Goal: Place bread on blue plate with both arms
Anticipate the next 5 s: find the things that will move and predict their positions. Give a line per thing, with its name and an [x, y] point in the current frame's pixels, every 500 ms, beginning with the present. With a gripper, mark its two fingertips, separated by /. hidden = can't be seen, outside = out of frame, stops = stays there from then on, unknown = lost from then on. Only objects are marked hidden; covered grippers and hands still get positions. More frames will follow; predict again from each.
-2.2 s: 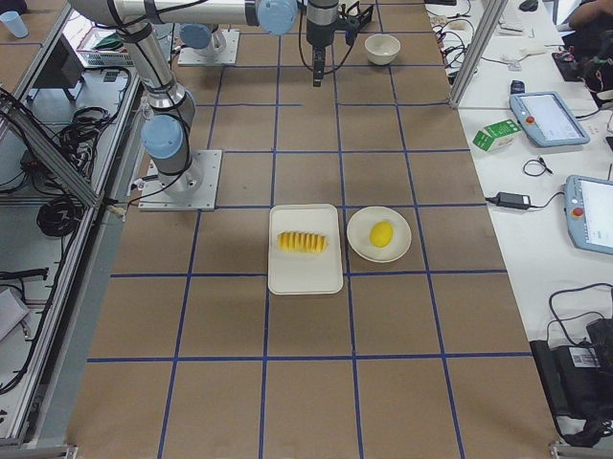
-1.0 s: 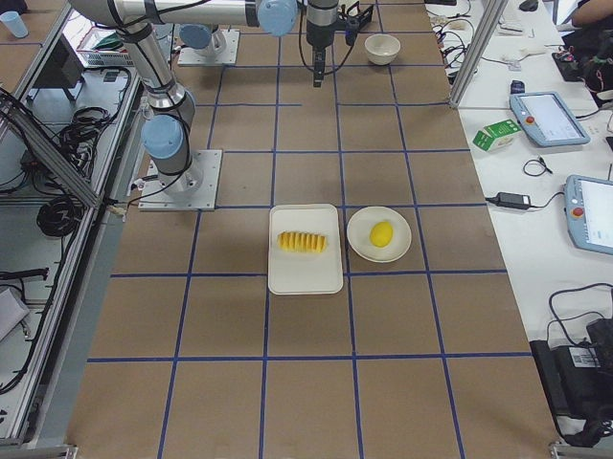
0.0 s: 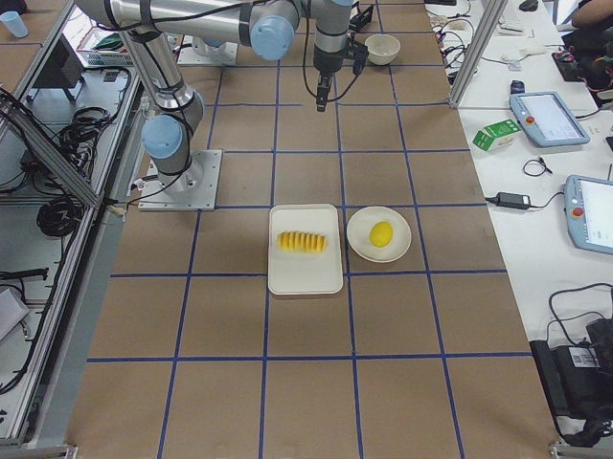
yellow ridged bread: [303, 242] [303, 242] [303, 242] [303, 242] [303, 242] [303, 242] [303, 242] [305, 239] [311, 233] [318, 222] [328, 191]
robot's right gripper: [326, 92]/[321, 113] [326, 134]/[317, 156] [323, 188]/[312, 211] [320, 209]/[310, 232] [317, 217]/[307, 239] [311, 226]/[302, 249] [305, 232]/[297, 255] [304, 233]/[297, 255] [306, 237]/[304, 243] [317, 223]/[316, 228] [331, 187]/[330, 190]

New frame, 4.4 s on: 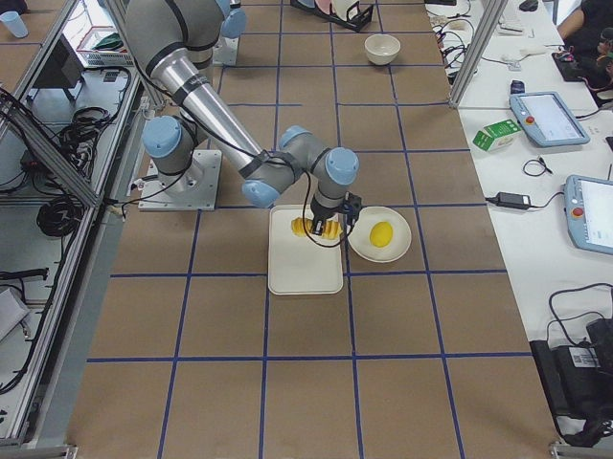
yellow ridged bread: [316, 228] [326, 196] [337, 165] [340, 139] [342, 115] [338, 107] [335, 98] [334, 97] [333, 97] stops
robot's left gripper: outside outside outside outside outside outside outside [320, 6]/[320, 6] [335, 53]/[335, 53] [333, 78]/[333, 78] [329, 84]/[329, 84]
robot's right gripper: [315, 227]/[314, 232] [329, 193]/[328, 197] [337, 164]/[336, 167] [340, 144]/[339, 148] [339, 115]/[339, 118] [336, 103]/[335, 106] [333, 98]/[333, 101] [333, 98]/[332, 101] [332, 97]/[331, 100] [328, 97]/[327, 100] [328, 93]/[328, 96]

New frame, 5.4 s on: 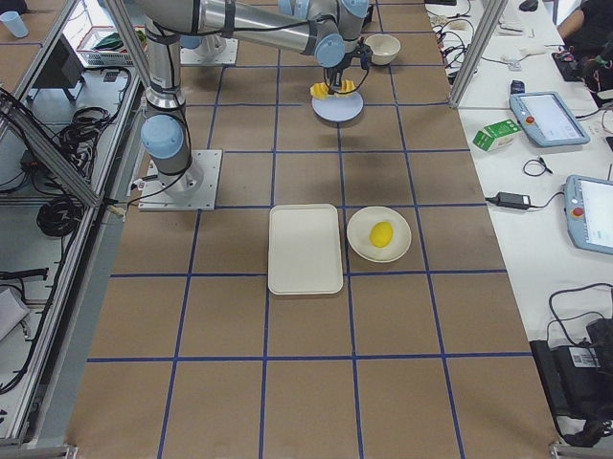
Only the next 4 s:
robot's left gripper: [332, 74]/[335, 77] [339, 23]/[342, 33] outside outside outside outside stops
robot's right gripper: [331, 90]/[331, 93] [334, 89]/[334, 91] [332, 91]/[332, 93] [333, 96]/[333, 98] [333, 94]/[333, 101] [334, 83]/[334, 100] [336, 76]/[335, 93] [339, 75]/[336, 92] [336, 80]/[330, 98]

